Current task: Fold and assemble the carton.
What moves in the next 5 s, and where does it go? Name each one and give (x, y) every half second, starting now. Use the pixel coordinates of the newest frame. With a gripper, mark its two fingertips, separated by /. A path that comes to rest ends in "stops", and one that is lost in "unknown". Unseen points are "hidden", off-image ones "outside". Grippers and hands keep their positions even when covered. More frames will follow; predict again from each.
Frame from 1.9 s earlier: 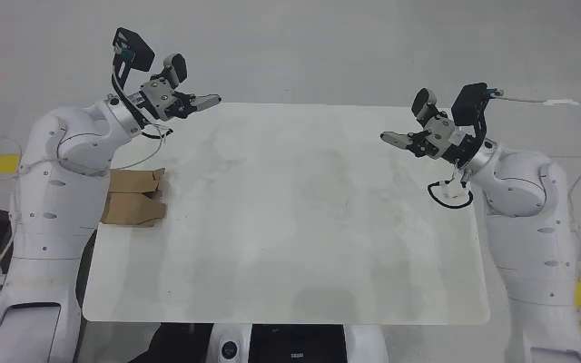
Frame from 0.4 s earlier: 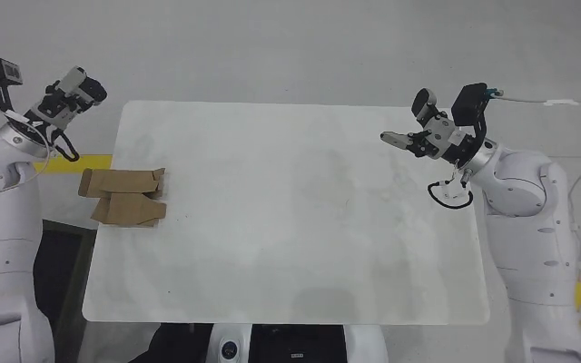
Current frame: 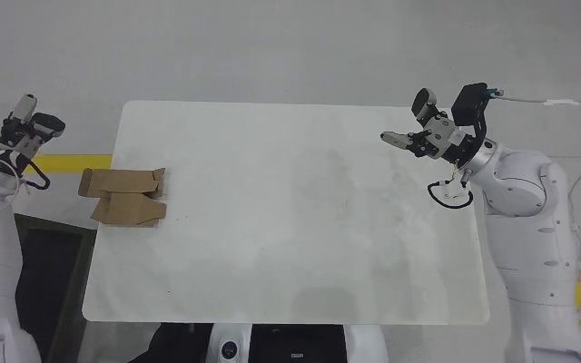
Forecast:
brown cardboard carton: (126, 196) (126, 196) (126, 196) (126, 196) (127, 190) (120, 160) (146, 123) (206, 119) (243, 136) (260, 155) (277, 174)
robot's left gripper: (54, 118)/(29, 97) (46, 159)/(29, 133) (74, 185)/(67, 158) (82, 195)/(82, 167) (89, 176)/(89, 174) (60, 140)/(59, 139) (94, 76)/(94, 76) (176, 57)/(176, 56) (250, 89)/(250, 89) (272, 114)/(272, 114) (286, 125)/(286, 125)
robot's right gripper: (381, 138)/(411, 95) (381, 138)/(411, 95) (381, 138)/(411, 95) (381, 138)/(411, 95) (381, 138)/(411, 95) (381, 138)/(411, 95) (381, 138)/(411, 95) (381, 138)/(411, 95) (381, 138)/(411, 95) (349, 166)/(363, 125) (319, 183)/(318, 156)

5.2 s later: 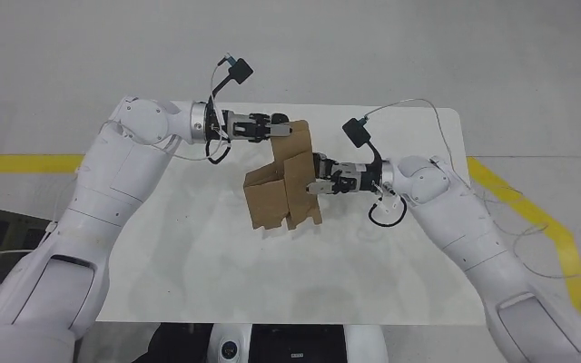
brown cardboard carton: (284, 181) (286, 188) (288, 186) (300, 165) (311, 146) (314, 144) (310, 142) (304, 156) (301, 192) (299, 211) (299, 212)
robot's left gripper: (292, 131)/(293, 131) (297, 138)/(297, 138) (295, 139)/(296, 140) (269, 122)/(273, 140) (278, 141)/(284, 163) (284, 149)/(291, 165) (291, 155)/(291, 155) (277, 164)/(277, 164) (280, 200)/(280, 200) (281, 210)/(281, 210) (281, 210)/(281, 210)
robot's right gripper: (310, 191)/(305, 165) (297, 198)/(293, 179) (291, 189)/(291, 189) (309, 164)/(309, 164) (321, 146)/(321, 145) (323, 145)/(323, 145) (324, 143)/(323, 142) (349, 153)/(338, 142) (363, 180)/(352, 171) (347, 197)/(339, 188) (332, 197)/(328, 193)

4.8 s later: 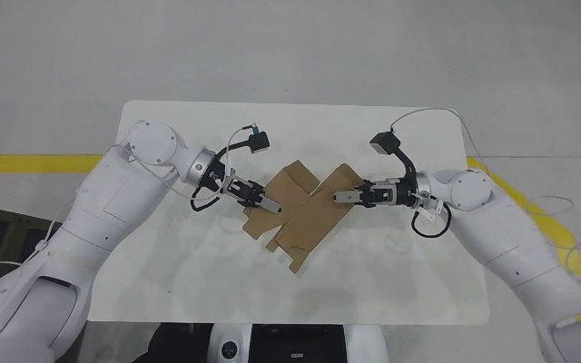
brown cardboard carton: (299, 212) (299, 211) (299, 208) (307, 186) (315, 163) (308, 164) (302, 162) (303, 159) (304, 157) (304, 156) (293, 152)
robot's left gripper: (280, 210)/(281, 210) (281, 209)/(281, 210) (277, 204)/(280, 207) (267, 179)/(275, 176) (267, 178)/(272, 169) (268, 169)/(269, 159) (267, 159)/(275, 140) (266, 159)/(275, 140) (273, 159)/(279, 150) (276, 156)/(276, 155) (274, 150)/(274, 150)
robot's right gripper: (336, 198)/(331, 191) (330, 195)/(328, 193) (330, 191)/(330, 191) (343, 168)/(343, 168) (344, 158)/(343, 158) (334, 158)/(334, 158) (330, 157)/(330, 156) (332, 153)/(332, 153) (333, 153)/(333, 152) (333, 153)/(332, 153) (353, 148)/(348, 144)

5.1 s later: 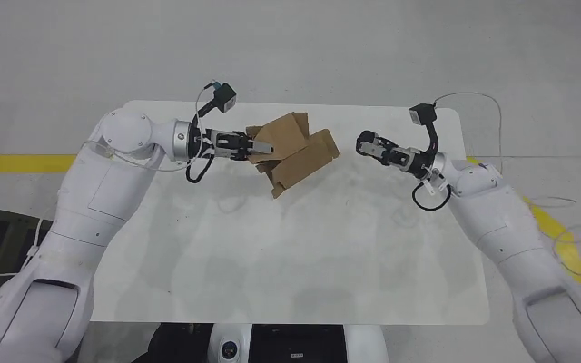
brown cardboard carton: (290, 152) (289, 172) (290, 185) (290, 188) (293, 187) (295, 187) (300, 183) (302, 176) (299, 173) (289, 176) (291, 172)
robot's left gripper: (273, 150)/(273, 150) (273, 177)/(273, 177) (275, 189)/(275, 190) (276, 192)/(276, 192) (276, 192)/(276, 192) (276, 195)/(276, 195) (273, 182)/(279, 192) (269, 177)/(263, 189) (273, 178)/(263, 187) (275, 173)/(272, 190) (274, 169)/(272, 192)
robot's right gripper: (362, 147)/(357, 140) (340, 174)/(327, 156) (316, 181)/(313, 175) (308, 180)/(307, 175) (297, 181)/(296, 178) (292, 185)/(291, 183) (293, 180)/(293, 180) (296, 172)/(295, 172) (288, 171)/(288, 170) (277, 174)/(277, 174) (280, 170)/(280, 169)

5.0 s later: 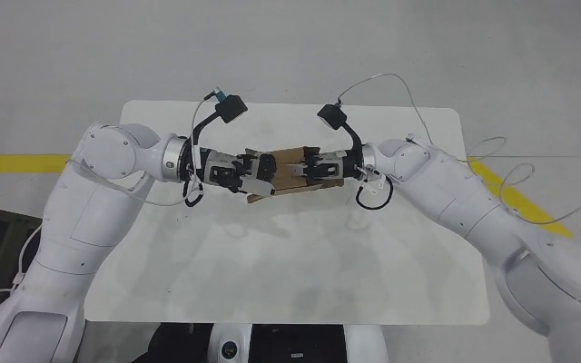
brown cardboard carton: (291, 172) (306, 172) (295, 195) (288, 201) (302, 176) (305, 153) (300, 138) (293, 137) (286, 137) (306, 137) (324, 151)
robot's left gripper: (274, 169)/(272, 192) (268, 170)/(272, 188) (268, 167)/(274, 184) (270, 172)/(274, 188) (269, 166)/(273, 183) (273, 171)/(276, 190) (273, 173)/(276, 192) (273, 172)/(274, 191) (273, 169)/(272, 191) (268, 163)/(265, 184) (248, 144)/(258, 162)
robot's right gripper: (280, 170)/(280, 169) (296, 169)/(296, 169) (288, 193)/(288, 193) (281, 200)/(281, 200) (300, 170)/(300, 170) (301, 145)/(301, 145) (295, 129)/(295, 129) (286, 130)/(286, 130) (284, 138)/(284, 138) (307, 128)/(306, 128) (321, 151)/(321, 150)

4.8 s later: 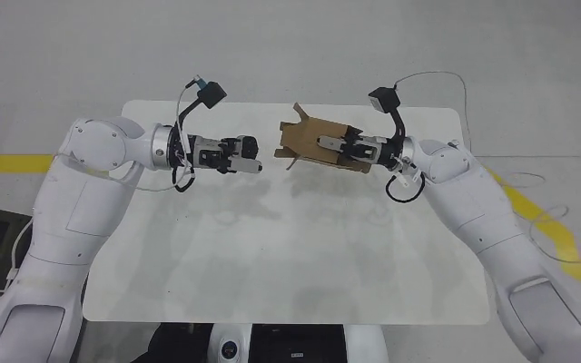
brown cardboard carton: (321, 143) (327, 163) (321, 168) (312, 175) (303, 179) (299, 181) (297, 183) (294, 185) (288, 188) stops
robot's left gripper: (256, 150)/(260, 168) (240, 142)/(257, 161) (245, 147)/(267, 175) (256, 153)/(278, 181) (256, 151)/(276, 177) (255, 151)/(274, 174) (250, 149)/(268, 171) (247, 157)/(266, 182) (251, 153)/(269, 179) stops
robot's right gripper: (317, 140)/(317, 140) (324, 160)/(324, 160) (321, 167)/(321, 166) (310, 174)/(309, 174) (299, 182)/(299, 181) (295, 186)/(294, 186) (294, 184)/(293, 184) (293, 182)/(293, 182) (284, 191)/(284, 191) (281, 194)/(280, 194) (285, 184)/(285, 184)

